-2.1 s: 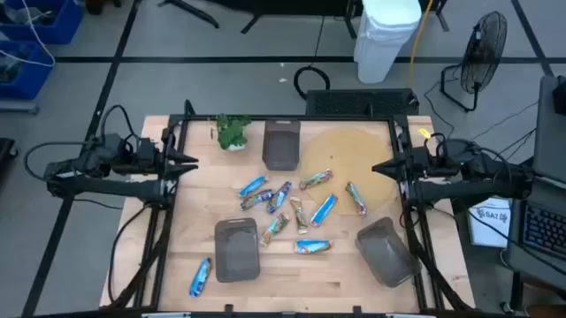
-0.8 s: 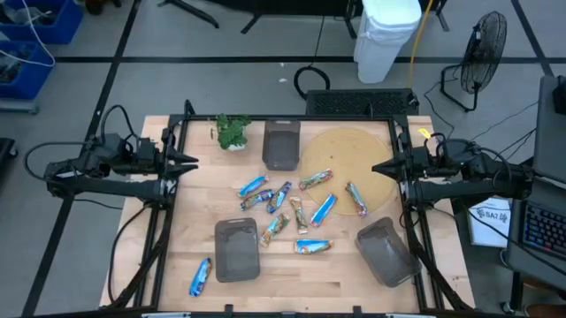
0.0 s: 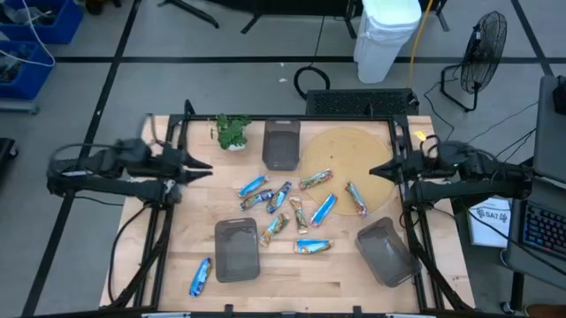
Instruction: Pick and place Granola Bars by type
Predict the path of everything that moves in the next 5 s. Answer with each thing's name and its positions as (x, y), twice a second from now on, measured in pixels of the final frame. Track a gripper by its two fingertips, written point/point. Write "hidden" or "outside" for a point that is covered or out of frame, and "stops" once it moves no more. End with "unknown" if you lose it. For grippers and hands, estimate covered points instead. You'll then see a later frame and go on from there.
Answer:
brown and teal granola bar: (356, 199) (356, 199) (356, 199) (356, 199) (356, 199) (356, 199) (356, 199) (356, 199) (356, 199) hidden (381, 241)
robot's left gripper: (216, 168)/(216, 173) (235, 182)/(234, 187) (235, 187)/(234, 191) stops
robot's right gripper: (370, 171)/(370, 171) (358, 185)/(358, 185) (354, 187)/(354, 187) (352, 186)/(352, 186) (352, 177)/(352, 177) (358, 188)/(358, 188) (355, 199)/(357, 195) (351, 198)/(357, 190) (352, 194)/(353, 193) (344, 191)/(344, 190) (373, 232)/(373, 232)

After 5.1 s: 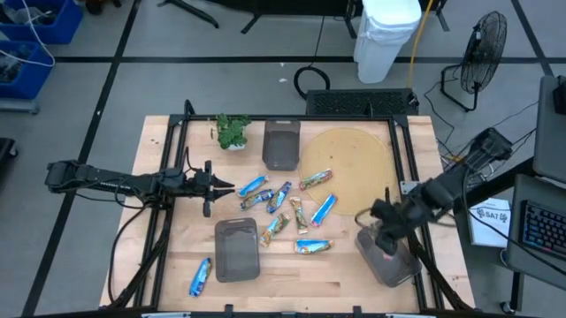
brown and teal granola bar: (381, 241) (388, 251) (380, 248) stops
robot's right gripper: (378, 241)/(378, 241) (388, 245)/(388, 245) (383, 242)/(383, 242) (380, 242)/(380, 242) (377, 246)/(378, 244) (378, 248)/(381, 244) (373, 227)/(374, 223) (359, 173)/(361, 167) (347, 165)/(348, 159) (339, 163)/(340, 158) (325, 172)/(326, 167)

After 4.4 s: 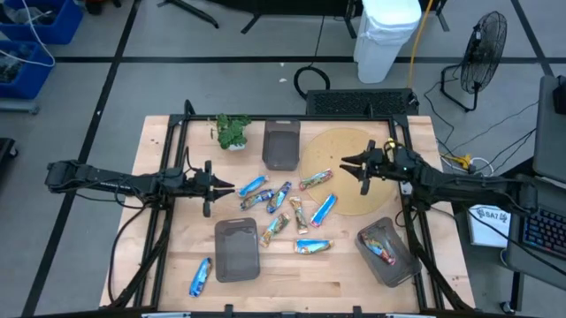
brown and green granola bar: (316, 179) (316, 179) (316, 179) (316, 179) (316, 179) (315, 177) (314, 175) (316, 166) (321, 164) (328, 169) (337, 171)
robot's right gripper: (341, 162)/(342, 157) (327, 169)/(327, 164) (321, 176)/(322, 169) (321, 182)/(322, 173) (320, 181)/(321, 173) (321, 176)/(321, 175) (319, 172)/(319, 172) (322, 163)/(322, 163) (329, 163)/(329, 163) (334, 168)/(334, 168) (341, 171)/(341, 171)

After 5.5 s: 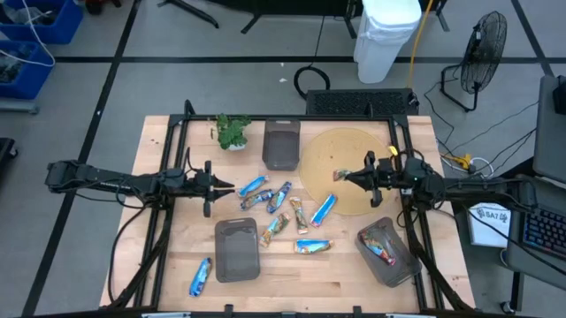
brown and green granola bar: (344, 175) (353, 205) (359, 220) (359, 228) (364, 237) (365, 240) (365, 242) (369, 236) (376, 237) (383, 239) (386, 241)
robot's right gripper: (346, 177)/(346, 177) (355, 204)/(355, 204) (361, 219)/(361, 219) (362, 229)/(362, 229) (371, 239)/(371, 239) (372, 239)/(372, 239) (376, 242)/(376, 242) (379, 236)/(379, 236) (394, 242)/(394, 242) (399, 241)/(399, 241) (395, 235)/(395, 235)

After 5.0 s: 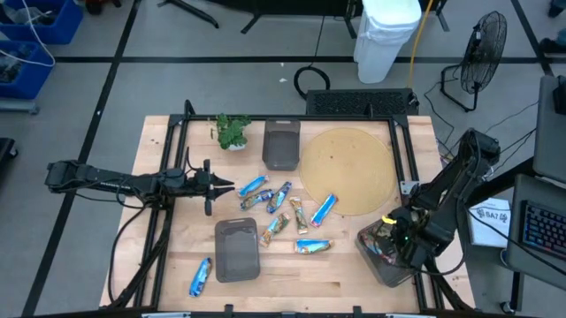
robot's right gripper: (395, 235)/(395, 235) (387, 243)/(387, 243) (381, 244)/(386, 239) (370, 242)/(373, 236) (341, 202)/(342, 194) (330, 194)/(330, 187) (329, 207)/(328, 193) (328, 209)/(327, 197) (328, 206)/(328, 195) (328, 204)/(328, 199) (328, 203)/(328, 203)

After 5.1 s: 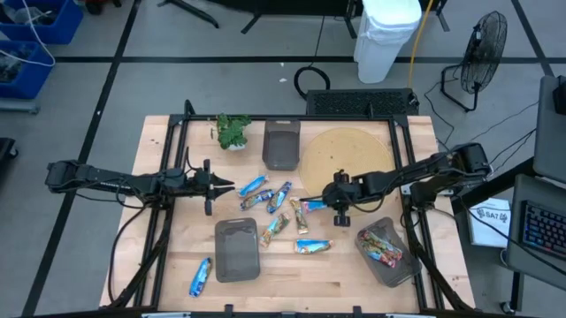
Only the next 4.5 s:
blue granola bar: (319, 204) (326, 188) (337, 190) (347, 192) (350, 200) (359, 210) (376, 224) (392, 238) (396, 246) (392, 246)
robot's right gripper: (328, 203)/(328, 202) (333, 188)/(333, 188) (347, 183)/(347, 183) (350, 192)/(350, 192) (350, 201)/(350, 201) (357, 211)/(357, 211) (369, 226)/(369, 226) (386, 245)/(386, 245) (389, 250)/(389, 250) (386, 247)/(386, 247)

